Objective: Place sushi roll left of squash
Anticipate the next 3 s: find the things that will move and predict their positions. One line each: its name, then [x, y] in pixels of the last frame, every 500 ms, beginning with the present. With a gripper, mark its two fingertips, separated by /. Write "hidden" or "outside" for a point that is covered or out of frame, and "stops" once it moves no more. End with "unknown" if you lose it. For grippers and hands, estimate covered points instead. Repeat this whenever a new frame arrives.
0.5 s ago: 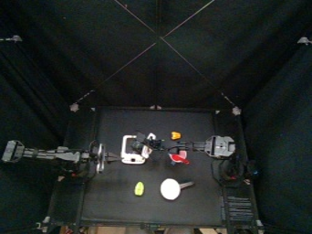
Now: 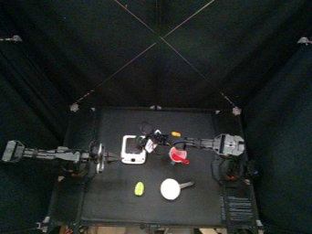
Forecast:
right gripper: [149, 152]/[156, 144] [153, 150]/[161, 143] [157, 147]/[166, 142] [160, 146]/[170, 143] [160, 148]/[171, 147] [159, 147]/[170, 146] [158, 149]/[168, 148]

